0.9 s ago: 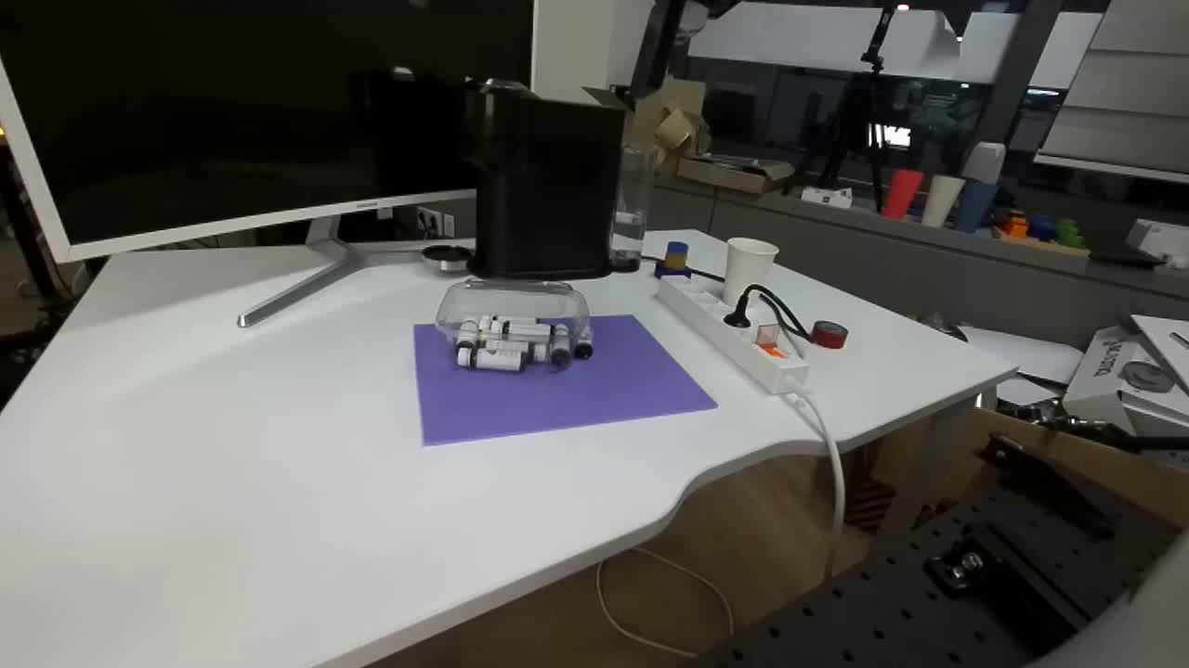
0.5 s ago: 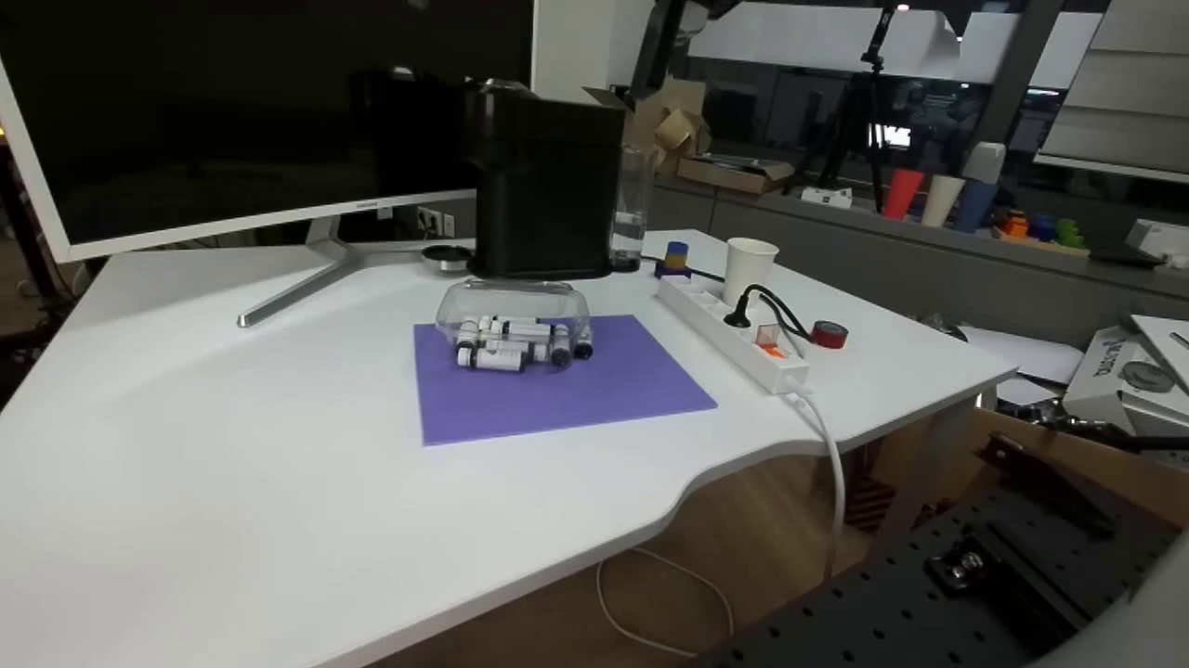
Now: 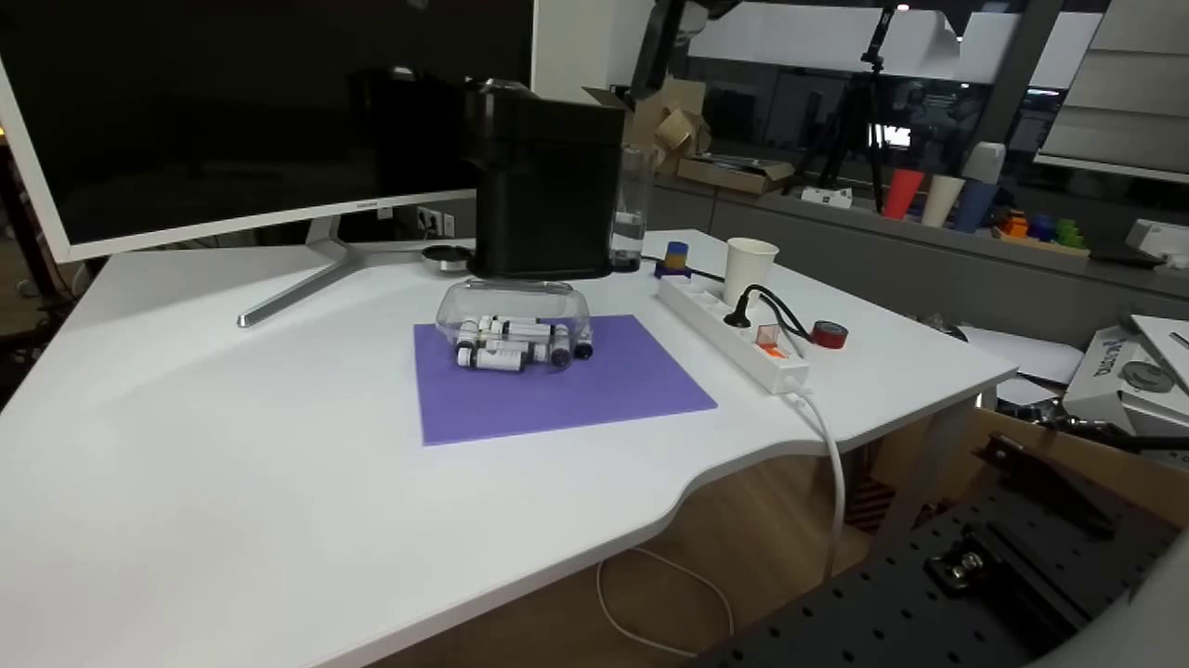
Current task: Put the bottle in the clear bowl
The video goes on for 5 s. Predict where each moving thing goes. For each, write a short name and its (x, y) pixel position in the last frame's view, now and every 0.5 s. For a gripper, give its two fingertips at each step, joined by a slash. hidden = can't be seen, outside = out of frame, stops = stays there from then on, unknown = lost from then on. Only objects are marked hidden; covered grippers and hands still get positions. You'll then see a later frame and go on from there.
gripper: (638, 87)/outside (693, 112)/(559, 67) (763, 155)/(663, 145) (750, 158)/(665, 158) (759, 187)/(682, 185) (725, 246)/(659, 244) (672, 291)/(611, 287) (671, 303)/(611, 298) (662, 335)/(602, 326) (649, 336)/(590, 327) (642, 336)/(584, 327)

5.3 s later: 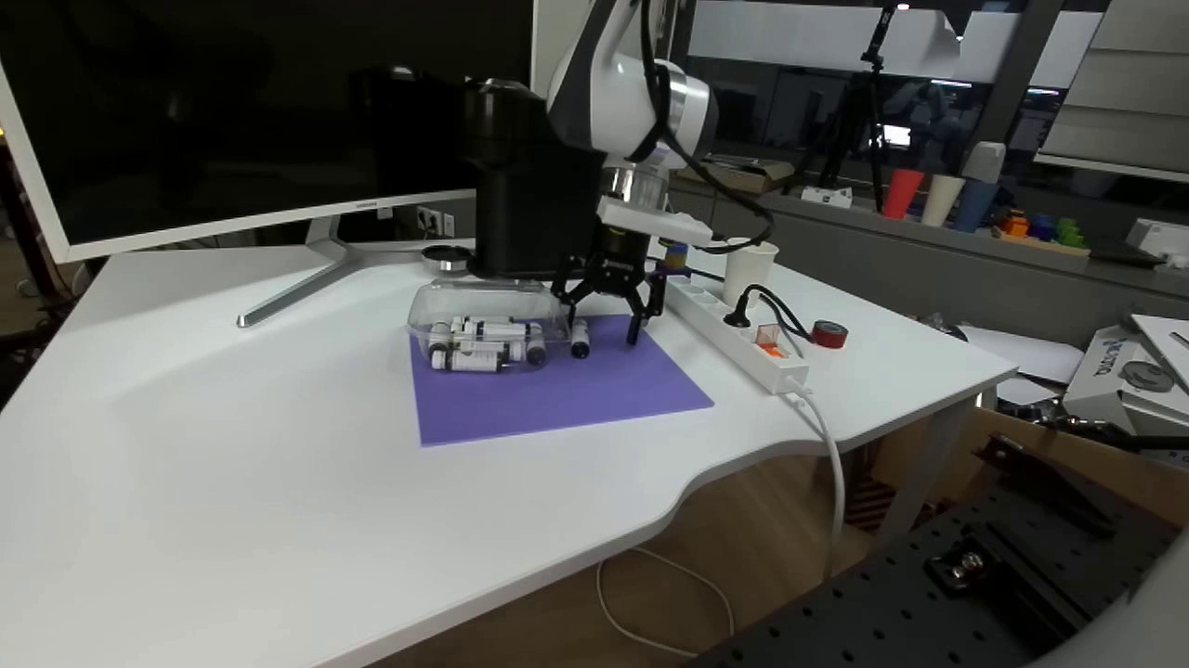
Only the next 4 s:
small white bottle with dark cap: (578, 338) (573, 338) (568, 338) (578, 337) (591, 312) (567, 273) (527, 261) (513, 280) (513, 306)
gripper: (629, 342)/(571, 333) (604, 341)/(556, 334) (581, 336)/(561, 334) (587, 336)/(570, 335) (605, 313)/(589, 313) (581, 259)/(564, 261) (537, 257)/(519, 259) (522, 274)/(504, 276) (521, 291)/(504, 293)

